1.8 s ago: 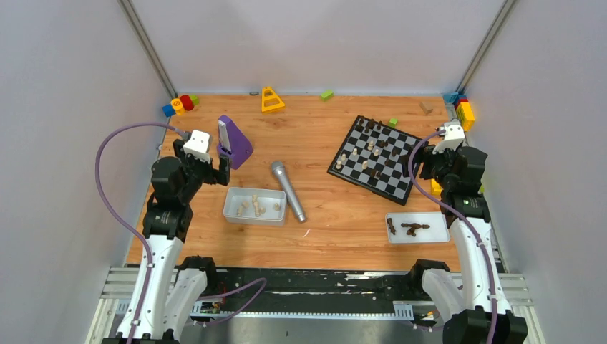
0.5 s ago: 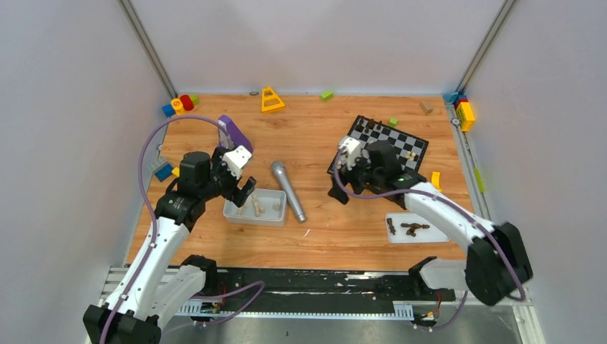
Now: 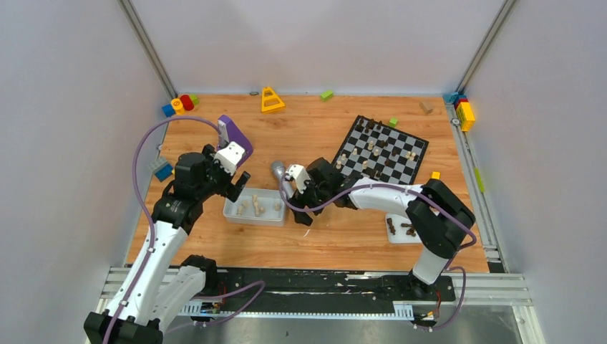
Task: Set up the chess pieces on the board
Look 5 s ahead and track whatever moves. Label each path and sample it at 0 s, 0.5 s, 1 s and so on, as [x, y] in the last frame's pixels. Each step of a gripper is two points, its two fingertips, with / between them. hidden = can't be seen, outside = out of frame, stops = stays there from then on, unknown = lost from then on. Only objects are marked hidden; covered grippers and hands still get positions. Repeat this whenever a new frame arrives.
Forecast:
silver microphone: [288, 190] [282, 181] [285, 159] [297, 148] [308, 141] stops
dark chess piece: [377, 175] hidden hidden hidden hidden [377, 175] [377, 175] [377, 175] [377, 175] [377, 175] [368, 183]
robot's left gripper: [221, 163]/[244, 180] [219, 163]/[243, 180] [220, 162]/[244, 179] [227, 166]/[248, 185] [231, 164]/[251, 184] stops
robot's right gripper: [296, 221]/[307, 203] [297, 200]/[302, 193] [293, 177]/[307, 164] [338, 193]/[350, 177] [369, 223]/[377, 210] [388, 225]/[395, 216] [384, 190]/[398, 179] [402, 135]/[417, 136] [406, 119]/[416, 123] [407, 128]/[415, 132] [404, 138]/[411, 141]

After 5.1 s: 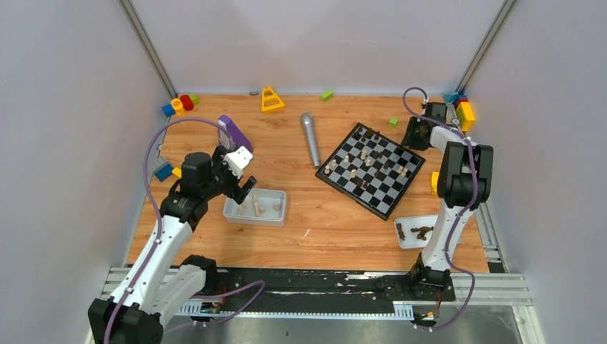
silver microphone: [310, 139] [307, 139] [306, 139] [306, 139] [305, 139] [302, 139] stops
chessboard: [371, 170] [359, 181] [354, 185] [354, 185] [346, 186] [334, 192] [324, 202] [320, 210] [321, 215] stops
deep tray of light pieces: [255, 206] [255, 206] [255, 206] [255, 206] [255, 206] [249, 211] [241, 218] [237, 221] [237, 220] [239, 209] [241, 203]
dark chess piece: [359, 183] [343, 191] [336, 195] [336, 195] [331, 198] [324, 208] [319, 221] [317, 231] stops
dark chess piece: [364, 186] [347, 196] [340, 200] [340, 200] [336, 202] [330, 210] [324, 222] [322, 232] [322, 237] stops
dark chess piece: [378, 155] [369, 166] [365, 171] [365, 171] [355, 171] [340, 176] [329, 185] [322, 193] [325, 197] stops
robot's left gripper: [233, 164]/[253, 184] [234, 168]/[253, 188] [237, 169]/[255, 189] [242, 166]/[259, 186] [266, 147]/[281, 163] [258, 164]/[273, 177] [236, 174]/[253, 191] [208, 185]/[226, 202] [218, 195]/[222, 199] [236, 180]/[236, 180] [238, 159]/[244, 173]
robot's right gripper: [402, 144]/[409, 146] [388, 159]/[398, 161] [383, 146]/[394, 147] [378, 155]/[389, 156] [354, 153]/[363, 152] [334, 159]/[341, 154] [319, 171]/[323, 164] [316, 176]/[320, 170] [330, 172]/[334, 167] [357, 180]/[362, 176] [378, 204]/[384, 200]

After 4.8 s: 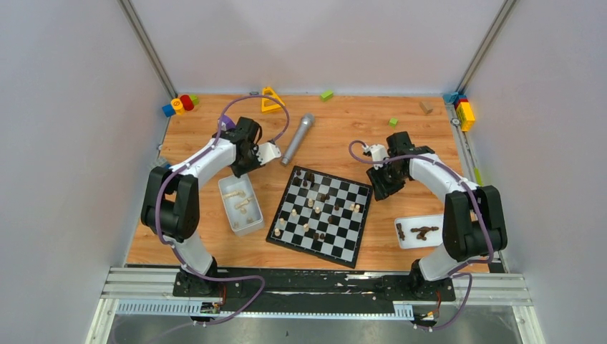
dark chess piece: [316, 235] [316, 235] [313, 232] [312, 231] [312, 231] hidden hidden hidden hidden [348, 179] [348, 179]
robot's left gripper: [239, 170]/[241, 174] [230, 142]/[244, 164] [228, 157]/[246, 179] [237, 164]/[255, 185] [234, 166]/[252, 187] [227, 164]/[247, 183] stops
robot's right gripper: [376, 199]/[382, 195] [373, 196]/[377, 193] [353, 164]/[358, 162] [344, 181]/[353, 172] [321, 230]/[325, 217] [314, 242]/[315, 229] [310, 234]/[310, 231] [327, 183]/[328, 181] [339, 180]/[341, 178] stops

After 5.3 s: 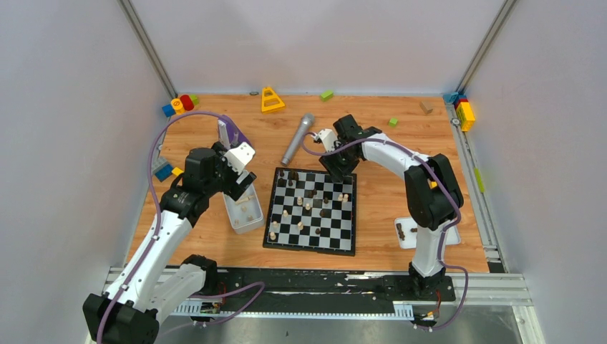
robot's left gripper: [224, 161]/[245, 180] [214, 160]/[237, 177] stops
robot's right gripper: [334, 181]/[342, 173] [305, 174]/[313, 163] [295, 182]/[301, 172] [295, 177]/[297, 174] [299, 175]/[300, 173] [301, 174]/[302, 172] [302, 174]/[303, 172] [308, 181]/[313, 172] [316, 188]/[321, 180] [315, 190]/[319, 183] [315, 191]/[318, 185]

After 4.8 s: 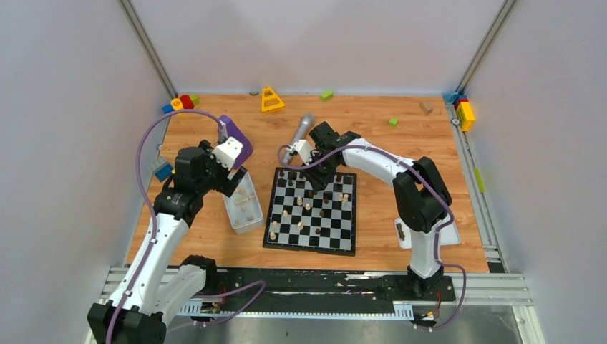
robot's right gripper: [315, 191]/[319, 185] [315, 193]/[318, 188] [315, 191]/[316, 189] [318, 188]/[319, 185] [317, 188]/[321, 182] [310, 190]/[314, 182] [308, 192]/[311, 186] [309, 192]/[310, 191] [303, 185]/[304, 183] stops

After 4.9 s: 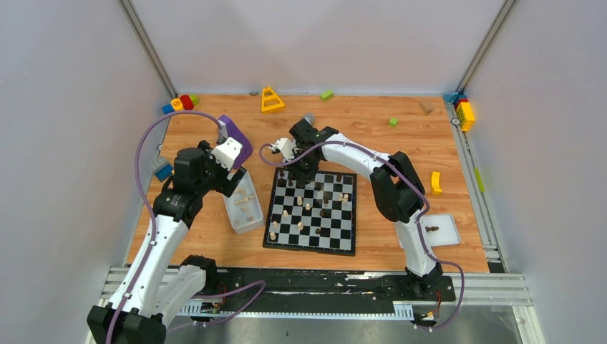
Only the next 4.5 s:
dark chess piece: [318, 231] [318, 231] [318, 231] [318, 231] [318, 231] hidden hidden hidden hidden [310, 183]
robot's right gripper: [302, 185]/[303, 183] [301, 185]/[302, 183] [302, 185]/[306, 177] [323, 202]/[327, 193] [318, 234]/[320, 223] [316, 237]/[317, 229] [315, 225]/[315, 224] [311, 174]/[312, 173] [309, 177]/[310, 176] [309, 180]/[310, 178]

